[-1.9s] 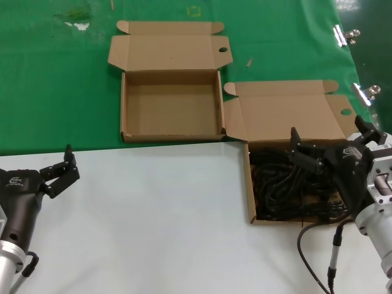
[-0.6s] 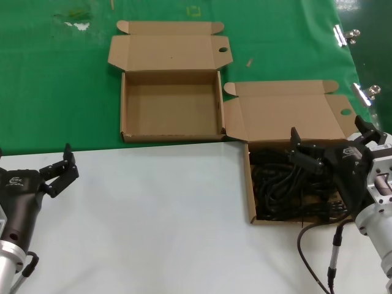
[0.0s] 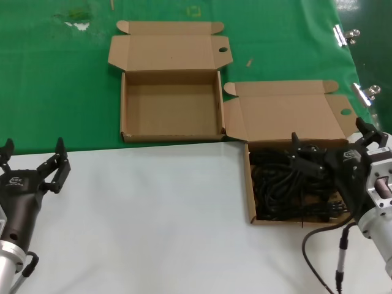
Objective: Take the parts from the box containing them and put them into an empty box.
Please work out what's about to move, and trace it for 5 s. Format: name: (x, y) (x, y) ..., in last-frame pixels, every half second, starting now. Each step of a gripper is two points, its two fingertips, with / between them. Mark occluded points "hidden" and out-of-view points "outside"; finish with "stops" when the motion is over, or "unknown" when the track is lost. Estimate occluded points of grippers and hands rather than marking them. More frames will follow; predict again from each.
bundled black power cord: (292, 178) (292, 178) (292, 178) (292, 178) (292, 178) (292, 178) (292, 178) (292, 178) (291, 176) (288, 174) (285, 172)
robot's left gripper: (7, 142)/(61, 142) (23, 137)/(48, 137) (32, 136)/(40, 136) stops
robot's right gripper: (295, 135)/(357, 120) (294, 135)/(351, 104) (286, 155)/(321, 97) (306, 179)/(301, 113) (332, 171)/(307, 119) (330, 184)/(295, 139) (320, 183)/(286, 143) (320, 175)/(292, 143) (311, 170)/(294, 150) (310, 165)/(302, 156) (308, 164)/(305, 160)

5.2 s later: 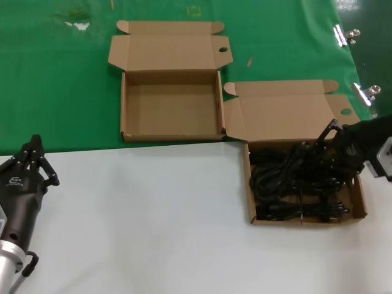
bundled black power cord: (284, 170) (269, 150) (236, 119) (193, 101) (179, 99) (176, 101) (176, 105) (179, 114) stops
robot's right gripper: (306, 161)/(303, 157) (295, 144)/(293, 138) (259, 116)/(257, 111) (215, 98)/(214, 93) (198, 97)/(196, 92) (193, 99)/(192, 94) (189, 99)/(187, 92) (194, 103)/(190, 87) (203, 106)/(194, 70) (221, 104)/(214, 55) (247, 104)/(244, 48)

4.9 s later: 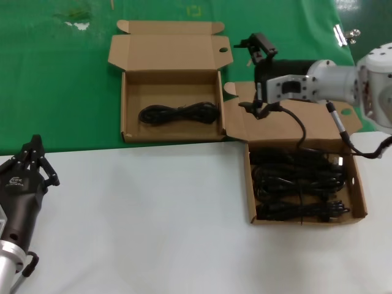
robot's left gripper: (34, 136)/(38, 136) (34, 136)/(38, 136) (33, 136)/(39, 136) (27, 137)/(45, 137) (15, 139)/(54, 139) (2, 144)/(64, 143) outside/(68, 146) stops
robot's right gripper: (241, 104)/(237, 49) (267, 100)/(270, 43) (270, 98)/(276, 41) (262, 104)/(276, 48) (255, 113)/(282, 61) (256, 119)/(297, 76) (266, 124)/(319, 93) (287, 128)/(348, 113) (293, 129)/(355, 117) stops

